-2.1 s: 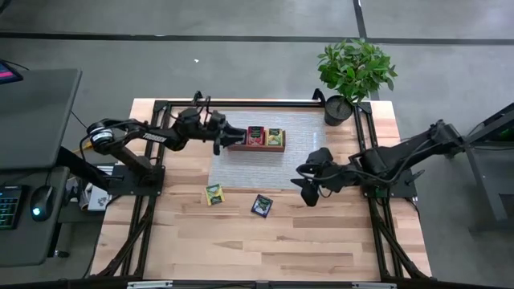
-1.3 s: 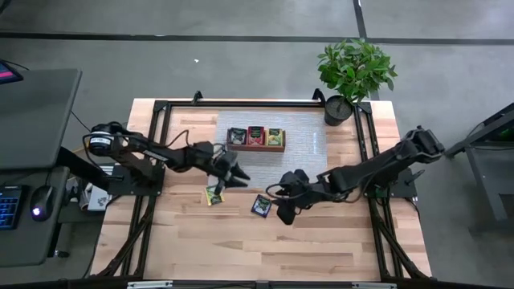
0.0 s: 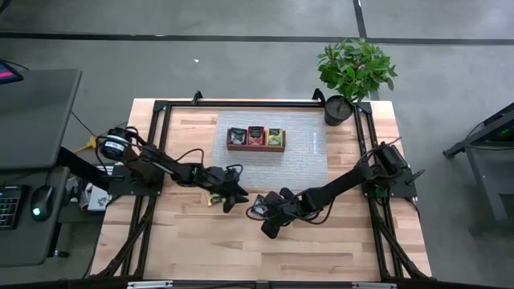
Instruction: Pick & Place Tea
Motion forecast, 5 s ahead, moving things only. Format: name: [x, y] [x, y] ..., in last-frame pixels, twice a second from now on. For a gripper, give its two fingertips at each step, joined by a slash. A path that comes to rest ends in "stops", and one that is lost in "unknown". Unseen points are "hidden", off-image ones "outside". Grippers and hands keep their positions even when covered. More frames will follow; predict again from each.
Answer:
dark blue tea bag: [262, 206] [262, 206] [260, 207] [258, 207] [256, 208] [254, 207] stops
robot's right gripper: [264, 214]/[264, 214] [264, 214]/[264, 214] [262, 218]/[262, 218] [262, 219]/[262, 219] [260, 216]/[260, 216] [256, 210]/[256, 210] [255, 215]/[255, 215] stops

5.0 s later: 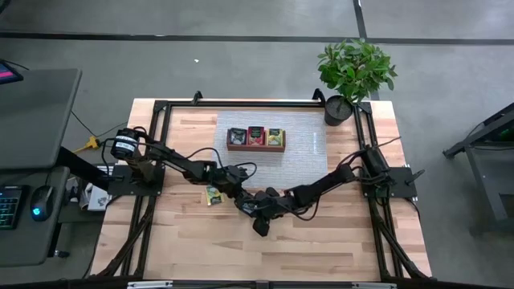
dark blue tea bag: [251, 206] [251, 206] [251, 206] [250, 202] [249, 179] [248, 155] [245, 145] [241, 135] stops
robot's left gripper: [250, 197]/[253, 202] [251, 196]/[251, 197] [251, 196]/[251, 196] [251, 195]/[251, 195] [261, 185]/[261, 185] [247, 151]/[247, 151] [240, 126]/[240, 126] [237, 126]/[237, 126] [236, 128]/[236, 128] [235, 129]/[235, 129] [236, 123]/[238, 129]
robot's right gripper: [251, 215]/[251, 215] [251, 216]/[251, 216] [251, 217]/[251, 217] [260, 218]/[261, 216] [283, 212]/[283, 211] [286, 213]/[286, 212] [285, 211]/[285, 211] stops

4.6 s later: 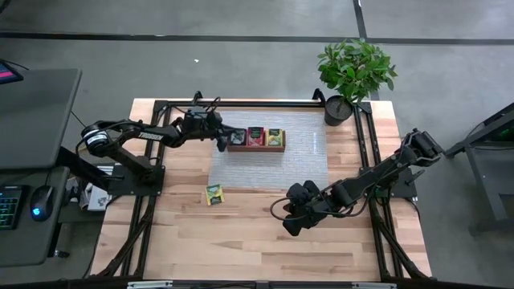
robot's left gripper: [235, 129]/[236, 129] [236, 123]/[238, 129] [227, 124]/[229, 129] [215, 145]/[217, 149] [207, 172]/[209, 175] [201, 190]/[202, 193] [200, 201]/[202, 205] [197, 202]/[200, 205] [197, 198]/[200, 202] [196, 196]/[199, 199] [199, 198]/[203, 202]
robot's right gripper: [284, 208]/[284, 208] [284, 208]/[284, 208] [270, 203]/[270, 203] [253, 193]/[253, 193] [239, 195]/[239, 195] [230, 191]/[230, 191] [226, 196]/[226, 196] [218, 200]/[218, 200] [222, 200]/[222, 200] stops

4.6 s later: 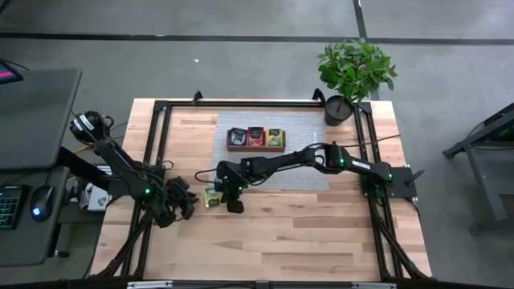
yellow-green tea bag: [213, 197] [213, 197] [212, 197] [212, 197] [212, 197] [211, 198] [215, 199] [220, 199] [223, 200] stops
robot's left gripper: [197, 196]/[199, 199] [199, 198]/[203, 203] [203, 196]/[207, 198] [205, 192]/[209, 194] [206, 192]/[207, 192] [206, 192]/[206, 192] [214, 195]/[214, 195] [218, 196]/[218, 196] stops
robot's right gripper: [223, 203]/[223, 203] [224, 204]/[224, 204] [223, 204]/[223, 204] [223, 204]/[223, 204] [222, 203]/[222, 203] [224, 202]/[224, 202] [229, 201]/[229, 201] [227, 197]/[227, 192] [225, 195]/[225, 187] [226, 198]/[226, 192] [226, 195]/[226, 195]

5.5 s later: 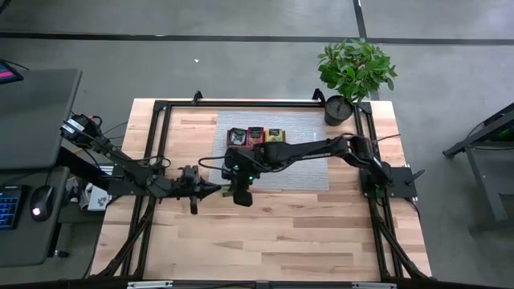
yellow-green tea bag: [228, 190] [229, 173] [240, 155] [251, 140] [267, 136] [280, 133] [277, 136] [276, 136] [276, 140] [284, 166] [284, 162]
robot's left gripper: [221, 189]/[221, 189] [219, 175]/[220, 179] [220, 161]/[221, 170] [224, 157]/[225, 167] [249, 139]/[249, 149] [270, 133]/[270, 145] [270, 131]/[271, 142] [272, 138]/[272, 138] [273, 142]/[273, 142] [276, 164]/[276, 164] [278, 160]/[278, 160]
robot's right gripper: [229, 192]/[229, 192] [231, 174]/[232, 173] [220, 154]/[220, 154] [259, 142]/[260, 141] [284, 131]/[284, 131] [279, 136]/[279, 136] [277, 140]/[277, 140] [277, 141]/[277, 139] [280, 146]/[280, 140] [300, 157]/[299, 151] [288, 164]/[289, 158]

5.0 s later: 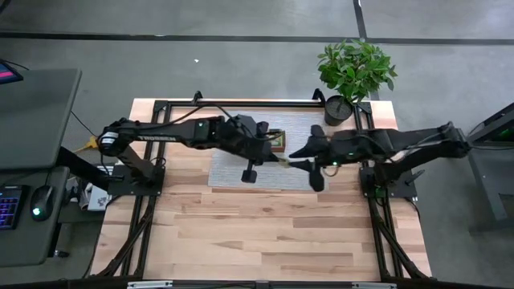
yellow-green tea bag: [284, 162] [284, 161] [284, 161] [288, 162] [290, 162] [286, 152] [279, 139] [272, 135] stops
robot's left gripper: [278, 160]/[278, 160] [279, 160]/[279, 160] [278, 160]/[278, 160] [275, 151]/[274, 159] [266, 148]/[265, 160] [240, 153]/[241, 164] [231, 151]/[231, 161] stops
robot's right gripper: [288, 164]/[289, 158] [280, 168]/[280, 162] [280, 161]/[280, 160] [282, 160]/[282, 160] [288, 158]/[288, 158] [285, 145]/[285, 145] [280, 133]/[280, 133] [271, 131]/[271, 131] stops

